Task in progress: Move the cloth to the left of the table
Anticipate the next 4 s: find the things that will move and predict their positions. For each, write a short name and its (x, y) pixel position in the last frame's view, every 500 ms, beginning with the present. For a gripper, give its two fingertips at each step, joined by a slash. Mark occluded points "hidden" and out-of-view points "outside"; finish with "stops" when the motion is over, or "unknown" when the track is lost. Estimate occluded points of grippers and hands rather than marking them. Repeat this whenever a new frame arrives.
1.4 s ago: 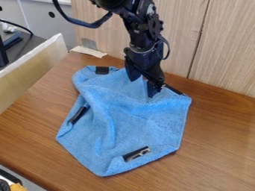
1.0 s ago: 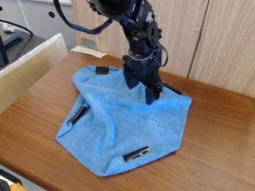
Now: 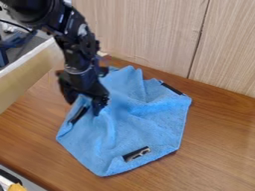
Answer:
blue cloth with black tape: (123, 118) (123, 118) (123, 118) (123, 116) (123, 115) (117, 112) (105, 110) (103, 111) (103, 111)
black robot gripper: (71, 104)/(96, 116) (62, 116)/(86, 127) (62, 122)/(84, 133) (69, 122)/(82, 128) (73, 121)/(79, 124) (63, 112)/(70, 116) (40, 114)/(47, 116) (27, 118)/(51, 121) (26, 112)/(53, 116)

